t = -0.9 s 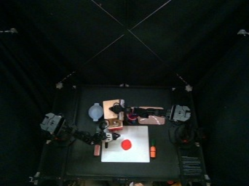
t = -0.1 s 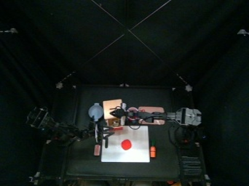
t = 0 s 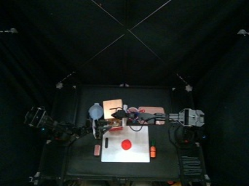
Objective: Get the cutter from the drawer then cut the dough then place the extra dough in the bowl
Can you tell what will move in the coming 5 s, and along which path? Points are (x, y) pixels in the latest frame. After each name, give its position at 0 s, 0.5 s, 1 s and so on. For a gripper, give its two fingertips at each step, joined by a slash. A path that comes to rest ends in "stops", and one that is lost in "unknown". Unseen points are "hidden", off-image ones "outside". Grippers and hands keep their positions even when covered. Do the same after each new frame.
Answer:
left gripper: (110, 122)/(112, 127) (104, 111)/(106, 117) (100, 107)/(103, 113) (99, 106)/(103, 113) (98, 106)/(102, 112) stops
right gripper: (111, 116)/(111, 115) (115, 124)/(115, 121) (114, 127)/(114, 123) (114, 125)/(114, 121) (114, 125)/(114, 122) (114, 125)/(114, 122) (114, 125)/(114, 123) (114, 124)/(114, 123) (114, 124)/(114, 123) (113, 123)/(113, 122) (121, 128)/(120, 126)

